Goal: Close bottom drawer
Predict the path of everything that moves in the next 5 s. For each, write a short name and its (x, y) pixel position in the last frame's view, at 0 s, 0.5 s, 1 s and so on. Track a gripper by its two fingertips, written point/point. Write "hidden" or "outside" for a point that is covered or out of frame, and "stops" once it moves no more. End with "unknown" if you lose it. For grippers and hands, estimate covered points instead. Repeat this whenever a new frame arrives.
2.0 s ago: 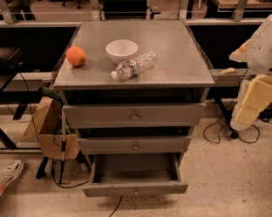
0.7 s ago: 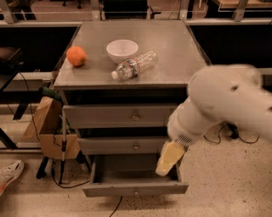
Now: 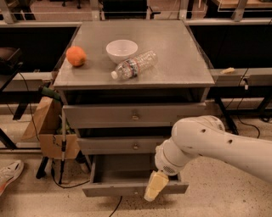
white gripper with yellow fingers: (148, 199)/(157, 149) (147, 200)/(155, 151) (144, 207)/(153, 164) (143, 214)/(153, 176) (141, 215)/(151, 182) (140, 215)/(150, 183) (142, 211)/(150, 186) (144, 205)/(153, 189) (148, 197)/(156, 189) (148, 195)/(156, 188) (146, 197)/(155, 187)

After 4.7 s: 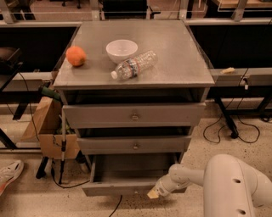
grey drawer with knob: (136, 174) (136, 173) (136, 172) (135, 170) (135, 169) (135, 168) (135, 168) (135, 167) (135, 166) stops
white gripper with yellow fingers: (148, 195)/(156, 188) (145, 199)/(154, 187) (142, 202)/(151, 185) (143, 200)/(152, 184) (143, 198)/(153, 182) (144, 191)/(152, 180) (144, 183)/(151, 178) (144, 182)/(151, 178) (144, 181)/(151, 176) (141, 182)/(148, 174) (138, 184)/(146, 172)

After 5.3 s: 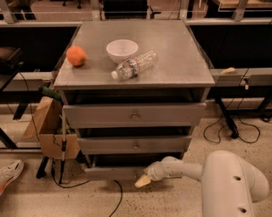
white gripper with yellow fingers: (136, 186)/(144, 170) (137, 188)/(147, 168) (138, 188)/(149, 168) (141, 180)/(148, 170) (142, 176)/(148, 170) (142, 175)/(148, 170) (142, 174)/(148, 170) (141, 175)/(147, 170) (139, 178)/(144, 170) (135, 185)/(145, 170) (134, 188)/(145, 170)

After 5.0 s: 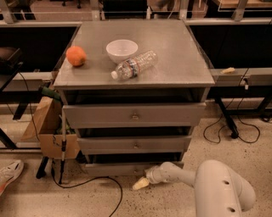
white gripper with yellow fingers: (134, 188)/(145, 170) (134, 189)/(146, 171) (134, 189)/(146, 171) (138, 182)/(146, 170) (141, 173)/(148, 166) (142, 168)/(149, 163) (143, 167)/(150, 162) (146, 168)/(152, 164) (151, 170)/(157, 166) (156, 173)/(162, 168) (155, 174)/(160, 168)

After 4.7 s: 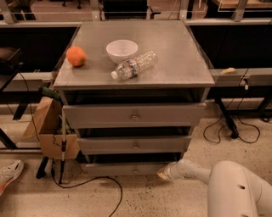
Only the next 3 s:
white gripper with yellow fingers: (158, 174)/(163, 168) (153, 174)/(158, 168) (149, 175)/(154, 168) (146, 180)/(152, 166) (146, 184)/(155, 165) (149, 186)/(157, 166) (155, 193)/(162, 169)

